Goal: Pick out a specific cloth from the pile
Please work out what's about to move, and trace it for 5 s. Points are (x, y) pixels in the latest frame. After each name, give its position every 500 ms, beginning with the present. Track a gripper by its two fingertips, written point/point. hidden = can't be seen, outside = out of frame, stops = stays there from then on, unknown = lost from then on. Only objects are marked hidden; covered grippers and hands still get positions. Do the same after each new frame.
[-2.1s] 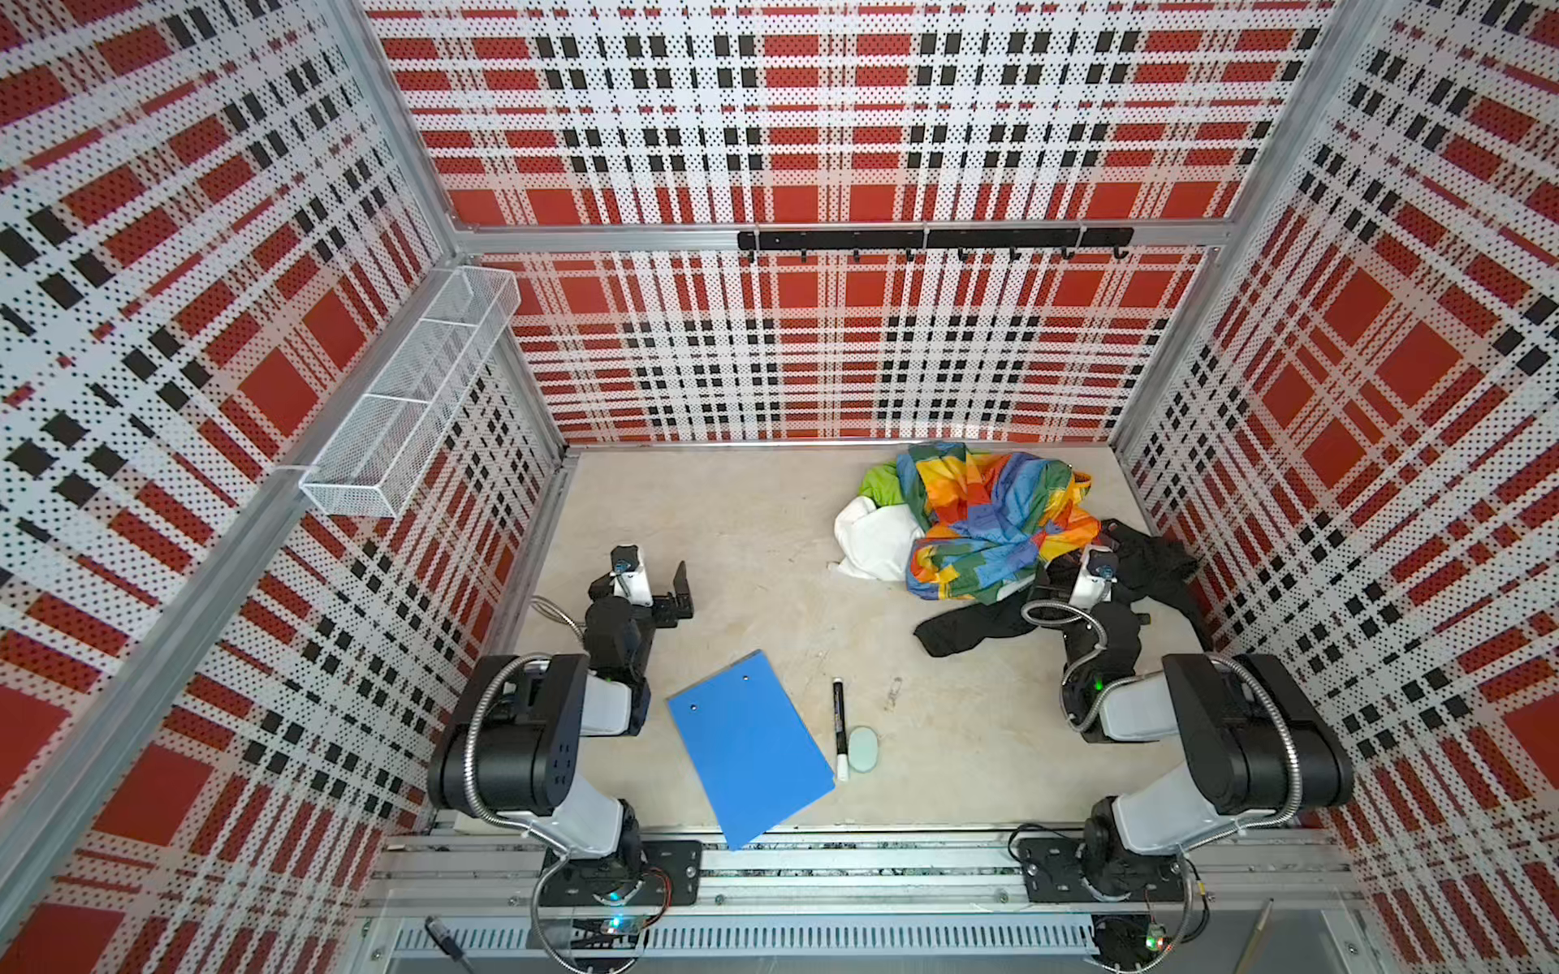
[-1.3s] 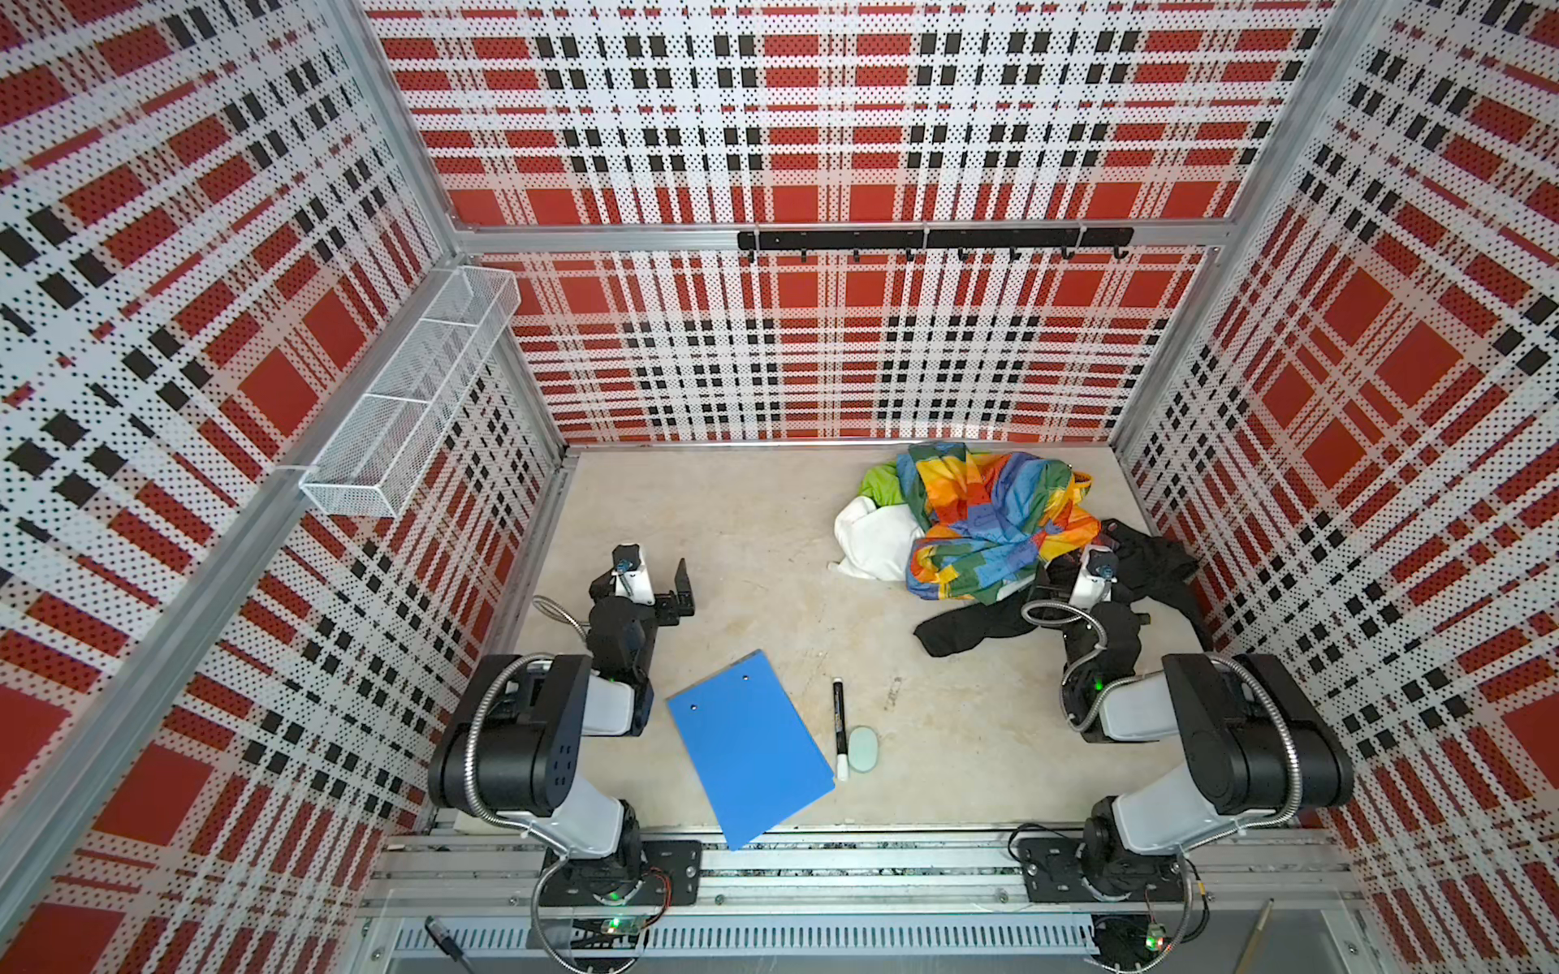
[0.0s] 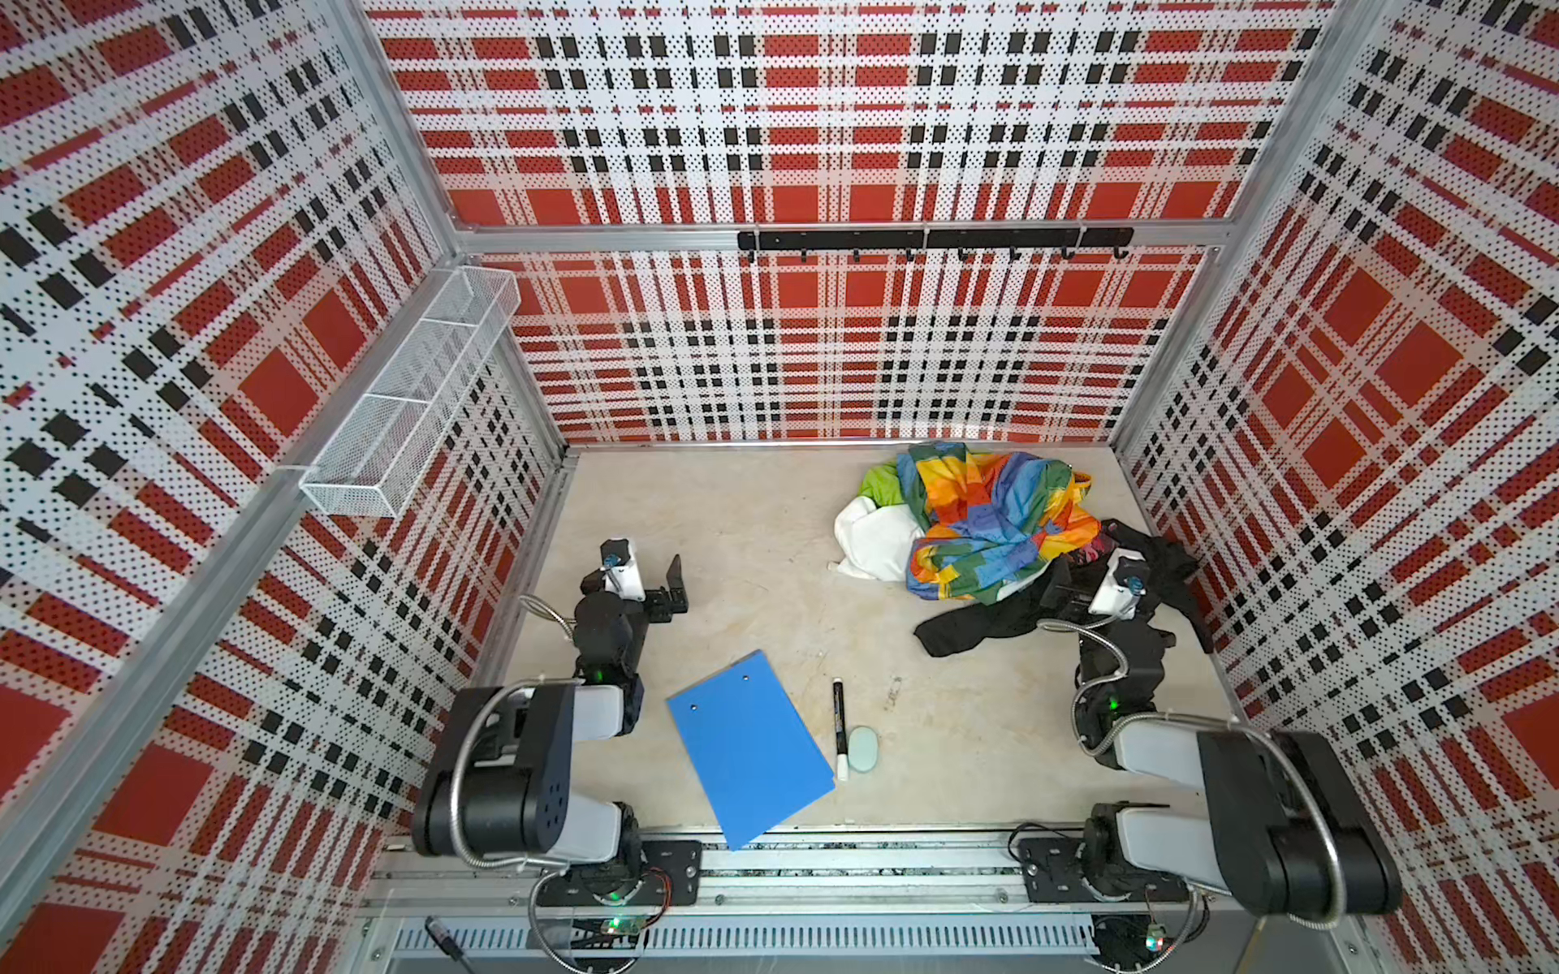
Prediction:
rainbow cloth: (989, 516) (989, 516) (989, 516) (987, 516) (961, 506) (943, 499) stops
white cloth: (874, 541) (874, 541) (874, 541) (874, 541) (860, 537) (844, 531) stops
lime green cloth: (882, 485) (882, 485) (882, 485) (882, 485) (862, 480) (843, 475) stops
left gripper: (609, 560)/(677, 555) (641, 448)/(697, 438) (833, 482)/(860, 492) (855, 504)/(874, 516) (855, 504)/(872, 516) (855, 504)/(872, 516) (855, 504)/(872, 516) (859, 508)/(878, 521) stops
right gripper: (1072, 565)/(1140, 572) (1094, 475)/(1150, 489) (1067, 504)/(1096, 494) (1030, 524)/(1047, 504) (1005, 505)/(1017, 493) (980, 496)/(993, 483) (982, 495)/(994, 479) (1023, 504)/(1043, 486) (1052, 539)/(1077, 519) (1043, 568)/(1059, 546) (1052, 565)/(1062, 552)

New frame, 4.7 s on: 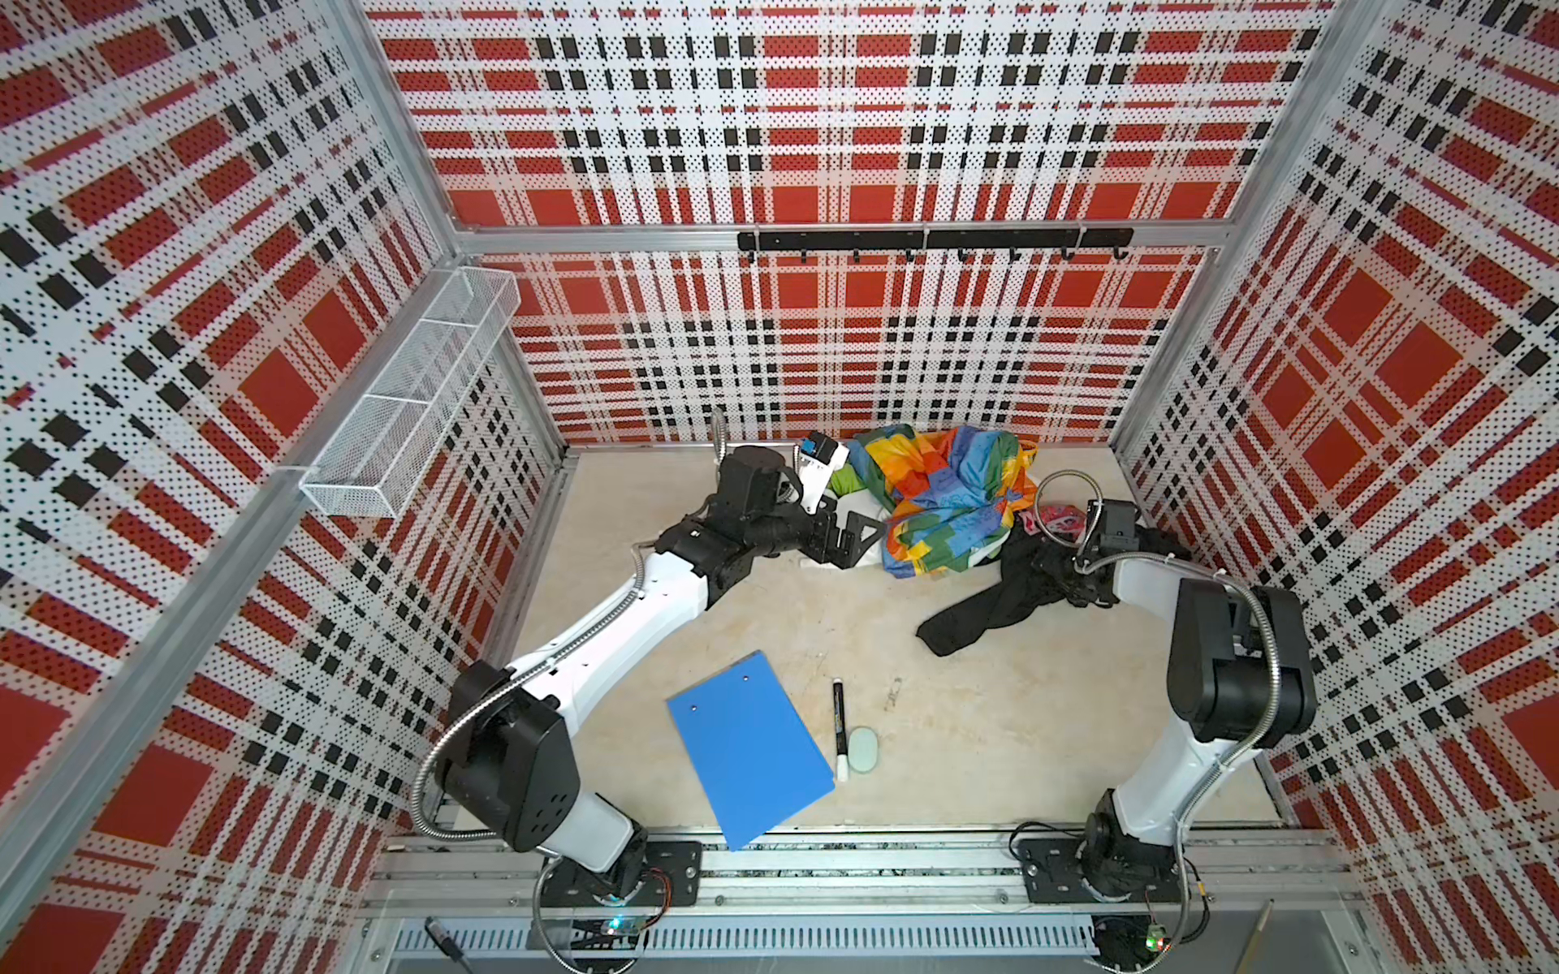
black cloth with red print: (1060, 575) (1062, 571) (1083, 560) (1101, 526) (1092, 474) (1001, 435) (868, 440) (779, 476) (768, 533) (762, 559) (760, 562)
left gripper: (865, 511)/(887, 526) (861, 507)/(883, 520) (860, 506)/(882, 519) (848, 499)/(870, 511) (793, 464)/(832, 480) (723, 436)/(769, 449) (680, 431)/(730, 440) (658, 431)/(712, 438) stops
right gripper: (1043, 570)/(1055, 550) (1059, 562)/(1067, 552) (1082, 537)/(1089, 529) (1088, 490)/(1096, 483) (1095, 415)/(1104, 408) (1020, 372)/(1030, 365) (860, 379)/(868, 372) (743, 428)/(750, 421) (724, 510)/(731, 502) (705, 555)/(710, 545) (700, 571)/(707, 548)

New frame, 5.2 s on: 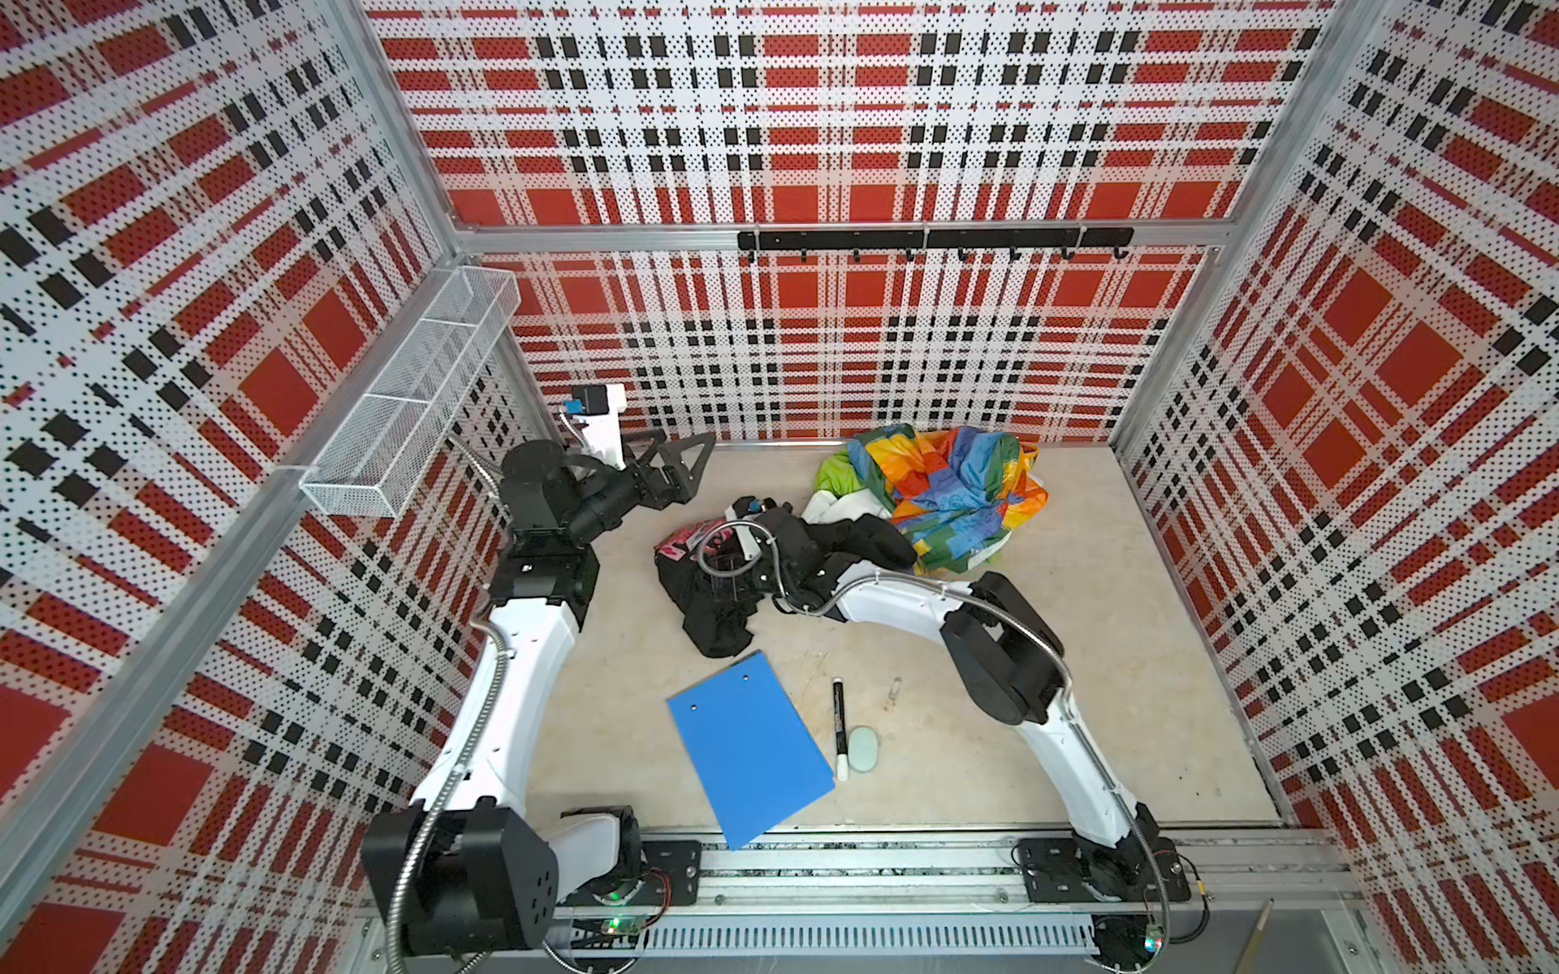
black cloth with red print: (760, 562) (760, 562) (760, 562) (760, 562) (760, 562) (760, 562) (760, 562) (760, 562) (755, 562) (738, 562) (715, 567)
left gripper: (665, 431)/(714, 436) (709, 450)/(758, 455) (841, 510)/(862, 526) (893, 534)/(911, 556) (898, 537)/(910, 562) (889, 539)/(899, 564) (865, 519)/(877, 545) (892, 565)/(889, 589) (894, 553)/(894, 565) (816, 524)/(818, 536) (702, 536)/(706, 549)
right gripper: (706, 575)/(714, 543) (816, 555)/(853, 528) (903, 570)/(956, 552) (940, 591)/(1004, 579) (950, 597)/(1013, 588) (950, 600)/(1013, 592) (948, 604)/(1011, 594) (950, 604)/(1013, 597) (952, 604)/(1016, 597) (948, 604)/(1013, 599) (940, 606)/(1003, 601)

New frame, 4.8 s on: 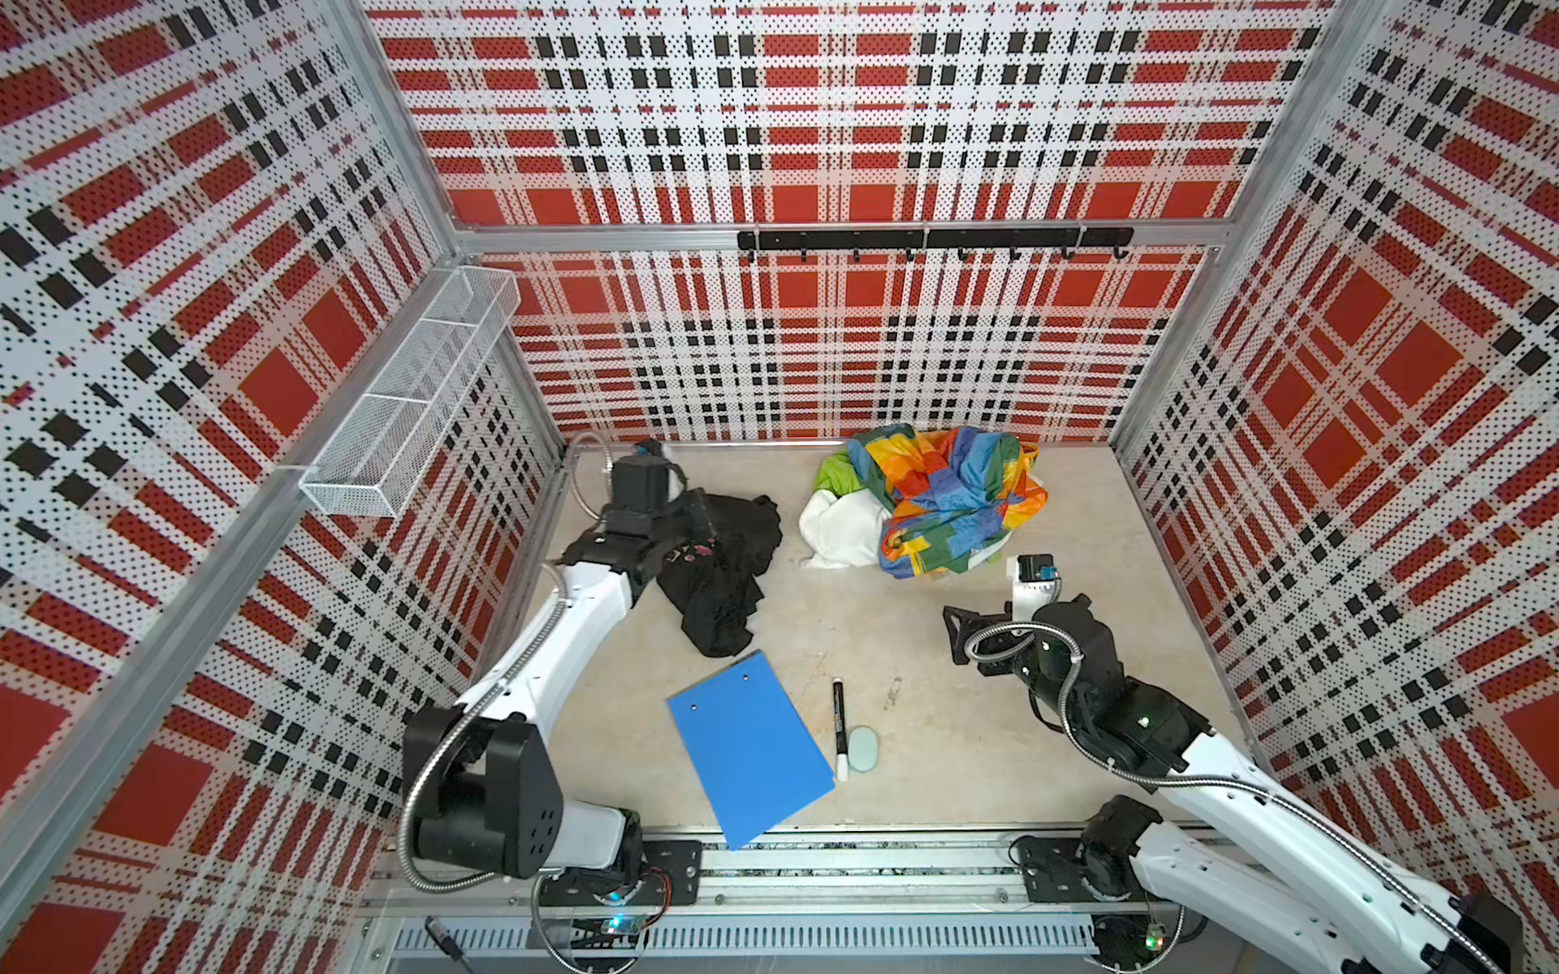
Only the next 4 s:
black cloth with red print: (716, 565) (713, 570) (704, 556) (698, 540) stops
left gripper: (706, 516)/(711, 528) (694, 567)/(697, 579) (683, 574)/(686, 586) (672, 562)/(676, 574) (658, 542)/(682, 556) (636, 549)/(680, 555) (616, 582)/(673, 580) (610, 582)/(679, 581) (611, 567)/(682, 565)
right gripper: (943, 606)/(1006, 601) (936, 606)/(999, 600) (930, 606)/(993, 599) (928, 606)/(991, 599) (935, 594)/(1000, 586) (973, 566)/(1038, 562) (1043, 553)/(1105, 559) (1069, 564)/(1135, 573) (1064, 567)/(1135, 577)

